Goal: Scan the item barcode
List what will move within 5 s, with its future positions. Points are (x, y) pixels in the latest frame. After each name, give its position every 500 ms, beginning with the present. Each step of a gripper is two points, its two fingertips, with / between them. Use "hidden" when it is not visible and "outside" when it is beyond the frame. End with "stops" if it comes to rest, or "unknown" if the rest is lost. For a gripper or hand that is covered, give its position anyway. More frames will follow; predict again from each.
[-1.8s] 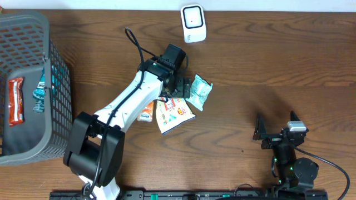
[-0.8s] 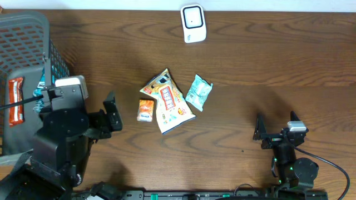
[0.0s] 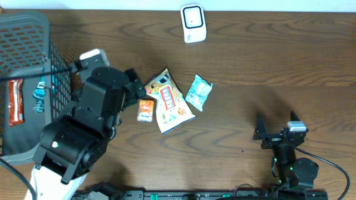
robot's left gripper: (99, 81)/(133, 70) (27, 88)/(61, 61) outside (23, 112)/outside (39, 101)/(19, 80) (53, 106)/(36, 88) (49, 102)/(40, 89) (43, 102)/(35, 87) (16, 86)/(10, 75) outside outside

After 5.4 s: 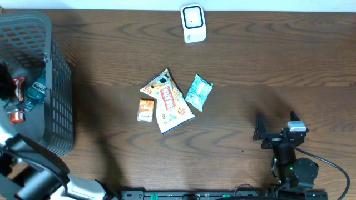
teal mouthwash bottle: (37, 90) (37, 90) (37, 89) (38, 88) (27, 86) (11, 83) (1, 78) (10, 40) (113, 37) (161, 61) (202, 84)
robot's left gripper: (19, 100)/(7, 73) (48, 102)/(31, 81) (47, 105)/(29, 87) (42, 105)/(31, 92) (37, 106)/(26, 91) (9, 91)/outside outside (18, 64)/(4, 40) (107, 57)/(108, 34) (161, 74)/(171, 56) (193, 89)/(206, 75)

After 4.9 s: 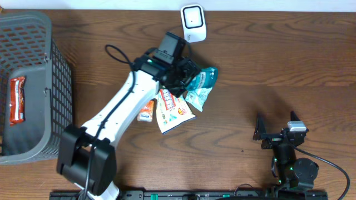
teal mouthwash bottle: (199, 81) (215, 99) (210, 104) (205, 108) stops
robot's left gripper: (188, 87)/(201, 72) (204, 103)/(218, 91) (195, 106)/(209, 94) (188, 106)/(209, 92) (165, 58)/(193, 50) (3, 69)/(25, 36) outside outside/(14, 85) (4, 106)/(29, 89) (7, 114)/(30, 97) (25, 103)/(26, 102)

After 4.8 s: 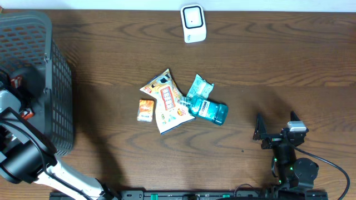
red snack bar: (22, 98) (26, 99) (10, 89) (58, 32) (158, 60) (202, 65) (230, 82) (243, 89) stops
robot's left gripper: (17, 108)/(26, 101) (28, 103)/(28, 102) outside (75, 40)/(76, 40) (160, 68)/(160, 68) (201, 73)/(202, 73) (232, 88)/(233, 88) (228, 87)/(251, 86) (184, 51)/(213, 57) (82, 11)/(135, 16) (17, 54)/(84, 55)

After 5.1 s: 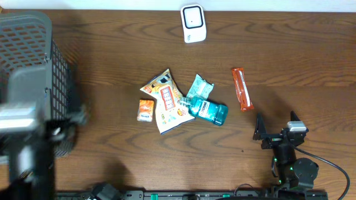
teal mouthwash bottle: (205, 109) (205, 109) (205, 109) (205, 109) (205, 109) (205, 109) (205, 109) (205, 109) (206, 109) (207, 113) (209, 117)
robot's left gripper: outside/(68, 68) outside/(65, 129) (21, 176)/(87, 191) outside outside (16, 149)/(74, 149) (29, 138)/(82, 139) stops
robot's right gripper: (259, 113)/(290, 111) (256, 113)/(280, 113) (237, 127)/(247, 122) (231, 135)/(239, 127) (234, 125)/(250, 125) (212, 107)/(239, 98) (203, 120)/(219, 105) (195, 120)/(212, 104) (197, 115)/(213, 100) (204, 108)/(209, 102) (195, 119)/(199, 114)

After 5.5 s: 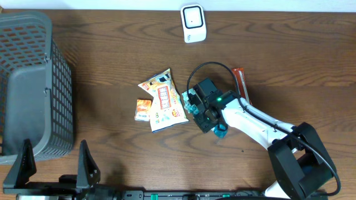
teal mouthwash bottle: (210, 122) (209, 123) (209, 123) (209, 123) (209, 123) (209, 123) (209, 123) (209, 123) (207, 115) (205, 105) (203, 95)
robot's left gripper: (29, 138)/(83, 139) (29, 138)/(83, 139) (47, 126)/(95, 127) (76, 112)/(114, 114) (88, 112)/(121, 113) (89, 113)/(122, 114) (91, 115)/(124, 116) (91, 115)/(124, 116) (98, 130)/(128, 130) (100, 148)/(128, 148) (100, 148)/(128, 148)
robot's right gripper: (199, 125)/(209, 117) (193, 121)/(204, 113) (188, 122)/(209, 108) (187, 117)/(208, 102) (202, 131)/(224, 116) (189, 115)/(210, 98) (190, 114)/(204, 101) (194, 118)/(199, 112) (193, 115)/(198, 109) (188, 92)/(193, 86) (178, 82)/(184, 76)

